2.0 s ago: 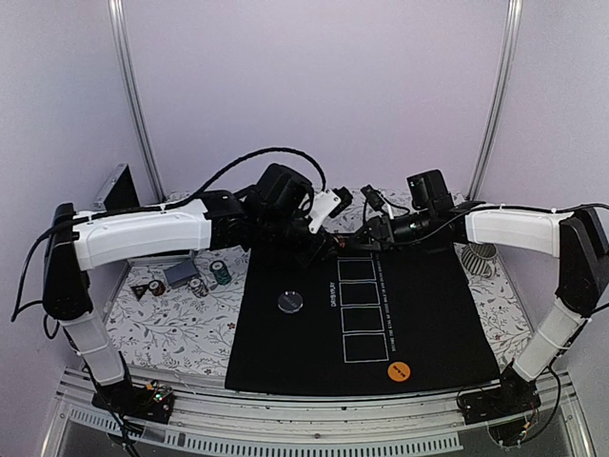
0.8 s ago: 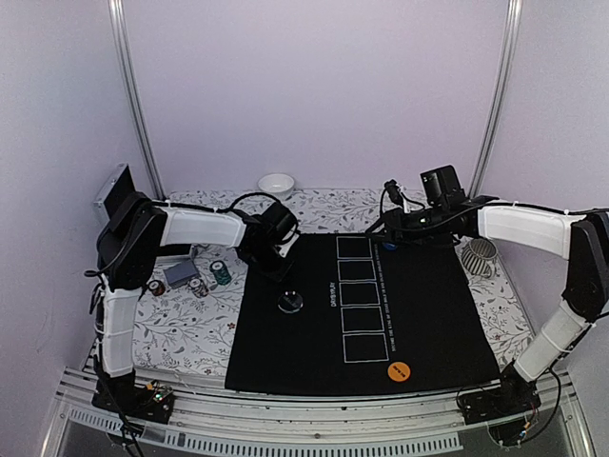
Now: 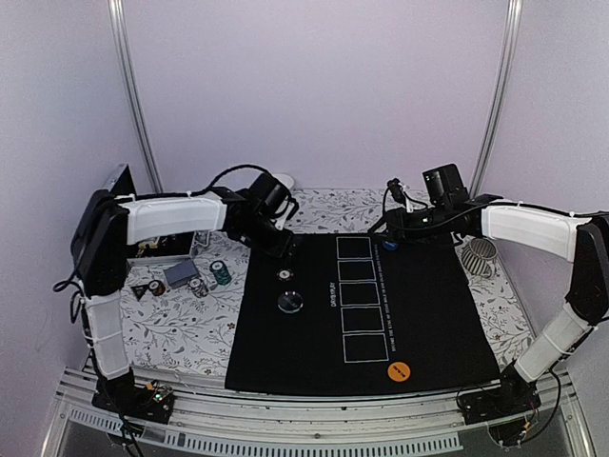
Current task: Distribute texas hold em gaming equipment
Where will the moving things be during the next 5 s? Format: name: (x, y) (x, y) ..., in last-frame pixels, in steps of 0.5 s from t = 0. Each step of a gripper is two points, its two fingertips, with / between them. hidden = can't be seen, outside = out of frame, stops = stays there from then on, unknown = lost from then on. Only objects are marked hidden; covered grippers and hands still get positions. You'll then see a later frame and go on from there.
red and black poker chip stack: (156, 287) (156, 287) (156, 287) (156, 287) (156, 287) (156, 287) hidden hidden hidden hidden (343, 228)
left gripper: (283, 260)/(299, 245) (200, 259)/(217, 246) (147, 289)/(167, 283) (150, 289)/(164, 284) (151, 289)/(164, 284) (149, 287)/(161, 282) (145, 281)/(157, 276) (240, 236)/(248, 226) (284, 241)/(291, 230) (310, 249)/(317, 239) (307, 263)/(323, 245)
right gripper: (367, 232)/(377, 242) (373, 223)/(381, 232) (378, 219)/(384, 226) (379, 219)/(384, 227) (379, 219)/(384, 227) (379, 219)/(385, 227) (380, 219)/(385, 227) (367, 199)/(373, 206) (339, 213)/(344, 221) (316, 229)/(320, 238) (333, 226)/(336, 235)

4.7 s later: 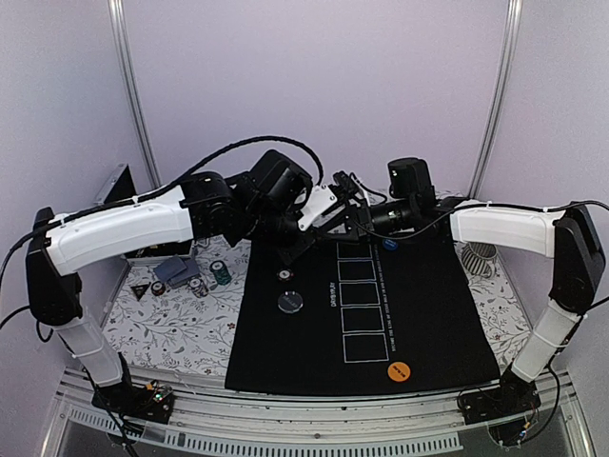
red and black poker chip stack: hidden (343, 228) (399, 241) (405, 250) (407, 251) stops
left gripper: (310, 249)/(317, 239) (305, 270)/(327, 249) (264, 262)/(283, 232) (246, 256)/(262, 226) (245, 255)/(260, 226) (243, 254)/(258, 224) (198, 252)/(213, 231) (157, 273)/(178, 261) (145, 290)/(167, 283) (150, 293)/(166, 287) (151, 292)/(164, 288)
right gripper: (314, 230)/(319, 239) (342, 224)/(344, 234) (400, 236)/(402, 245) (406, 246)/(408, 254) (408, 245)/(412, 254) (414, 243)/(420, 254) (413, 232)/(422, 242) (408, 207)/(416, 216) (405, 193)/(413, 202) stops

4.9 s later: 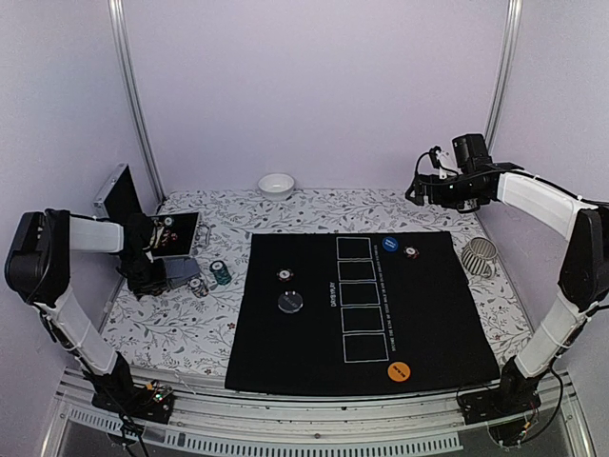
red and black poker chip stack: (158, 288) (158, 288) hidden hidden hidden hidden hidden hidden (364, 375) stops
left gripper: (151, 292)/(164, 288) (149, 287)/(162, 282) (203, 268)/(215, 261) (333, 273)/(344, 262) (344, 320)/(357, 313) (354, 367)/(370, 364) (355, 381)/(376, 378) (352, 359)/(378, 350) (301, 254)/(320, 232) (235, 270)/(255, 255) (187, 283)/(206, 275)
right gripper: (405, 193)/(413, 202) (404, 192)/(412, 201) (410, 187)/(418, 195) (424, 183)/(432, 192) stops

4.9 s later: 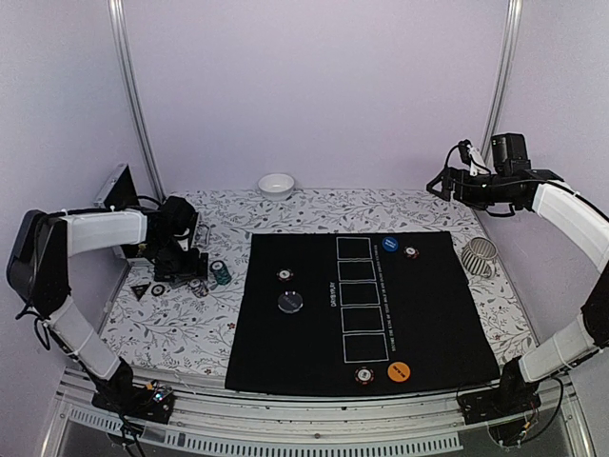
blue and white poker chip stack: (196, 284) (196, 284) (195, 280) (205, 272) (259, 284) (265, 291) stops
left gripper: (187, 282)/(207, 273) (189, 285)/(203, 280) (188, 281)/(202, 276) (199, 274)/(213, 268) (254, 288)/(266, 280) (261, 296)/(273, 287) (258, 296)/(275, 288) (253, 262)/(267, 246) (225, 259)/(241, 244) (188, 287)/(209, 279) (191, 288)/(206, 284)

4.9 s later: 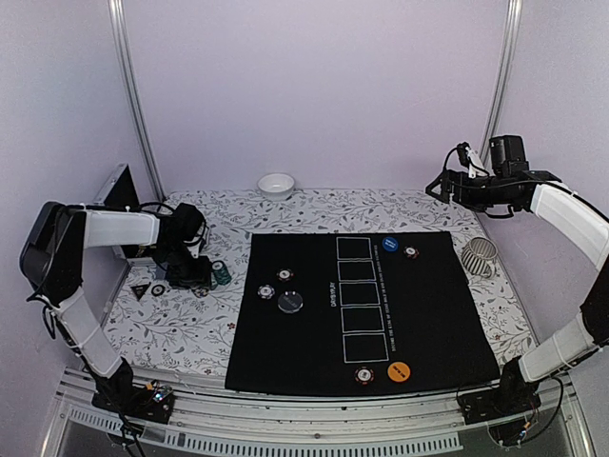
blue and white poker chip stack: (198, 288) (198, 288) (193, 271) hidden (296, 272) (296, 273) (296, 275) (296, 276) hidden (314, 245) (315, 242)
left gripper: (191, 288)/(207, 284) (191, 288)/(206, 284) (187, 273)/(201, 268) (264, 245)/(273, 235) (283, 267)/(293, 257) (290, 278)/(302, 268) (290, 280)/(302, 270) (289, 282)/(304, 269) (280, 289)/(302, 269) (273, 296)/(297, 272) (295, 289)/(325, 262)
right gripper: (425, 189)/(434, 197) (425, 189)/(434, 197) (425, 189)/(434, 197) (380, 198)/(393, 210) (333, 235)/(340, 249) (303, 258)/(308, 271) (296, 268)/(300, 282) (296, 270)/(299, 281) (302, 258)/(306, 269) (313, 239)/(316, 249) (314, 236)/(318, 246)

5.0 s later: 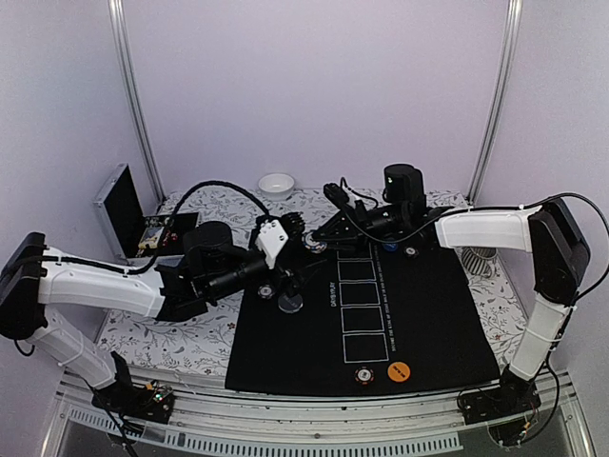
blue and white poker chip stack: (315, 242) (315, 242) (315, 240) (314, 244) (315, 245) (322, 242) (378, 231) (391, 248) (360, 233) (340, 236) (340, 235)
left gripper: (295, 288)/(325, 262) (304, 271)/(326, 250) (304, 263)/(324, 248) (307, 257)/(321, 243) (309, 256)/(321, 242) (307, 265)/(324, 249) (286, 285)/(312, 259) (266, 292)/(288, 261) (312, 295)/(341, 272) (329, 268)/(353, 247) (328, 264)/(349, 245)
right gripper: (314, 236)/(318, 246) (314, 236)/(318, 246) (314, 234)/(318, 244) (315, 233)/(319, 250) (316, 232)/(322, 252) (323, 233)/(327, 246) (378, 226)/(382, 234) (391, 243)/(395, 251) (360, 228)/(364, 237) (340, 231)/(344, 240) (339, 230)/(344, 239)

